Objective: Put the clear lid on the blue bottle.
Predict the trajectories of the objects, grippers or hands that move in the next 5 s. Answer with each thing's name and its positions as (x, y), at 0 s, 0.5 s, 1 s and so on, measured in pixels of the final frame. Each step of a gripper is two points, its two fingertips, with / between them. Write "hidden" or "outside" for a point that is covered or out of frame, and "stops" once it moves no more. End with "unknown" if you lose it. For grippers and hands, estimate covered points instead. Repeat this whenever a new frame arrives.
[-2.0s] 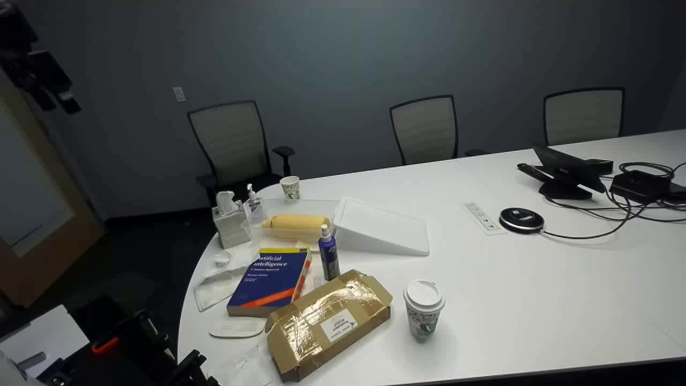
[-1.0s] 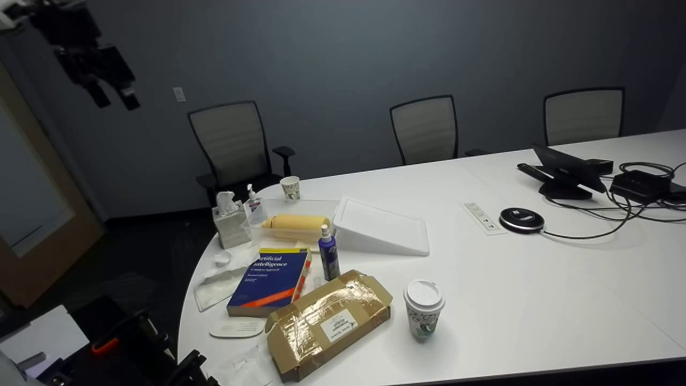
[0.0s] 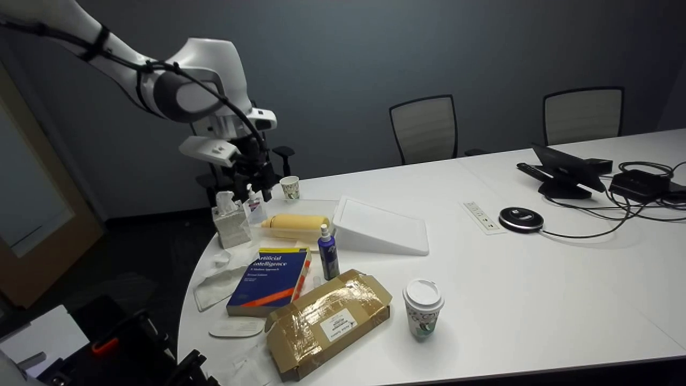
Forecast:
gripper: (268, 199)/(243, 192) (284, 244)/(262, 233) (301, 274)/(281, 259) (311, 277)/(294, 261) (315, 280)/(299, 263) (315, 281)/(299, 264) (319, 277)/(303, 261) (321, 287)/(306, 270) (322, 293)/(308, 276) (316, 290)/(311, 283) (314, 288)/(310, 283)

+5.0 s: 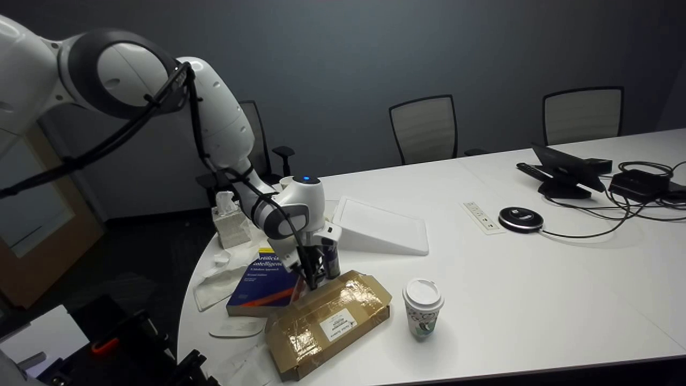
clear plastic lid: (317, 284) (308, 280) (303, 265) (302, 247) (310, 232) (320, 229) (325, 226) stops
gripper: (314, 288)/(310, 283) (308, 281)/(305, 276) (301, 265)/(298, 261) (301, 246)/(299, 242) (311, 231)/(308, 227) (321, 230)/(317, 226) (326, 226)/(323, 223) stops

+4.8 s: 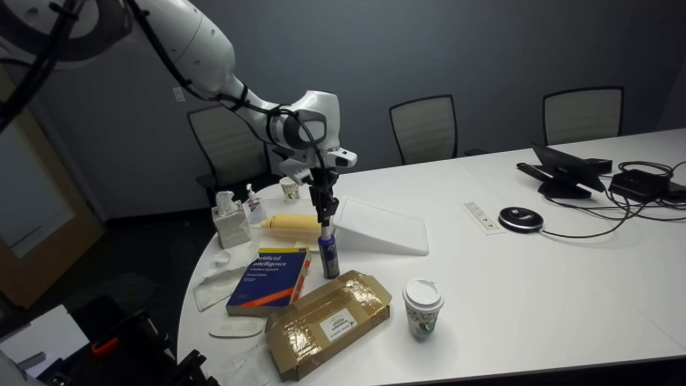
gripper: (326, 226)/(322, 223) (326, 226)/(322, 222) (324, 226)/(320, 222) (322, 226)/(318, 223) (322, 227)/(318, 223) (323, 229)/(319, 226) (324, 232)/(320, 229) (325, 232)/(321, 229) (328, 245)/(317, 234) (330, 244)/(317, 230) (332, 237)/(318, 223)

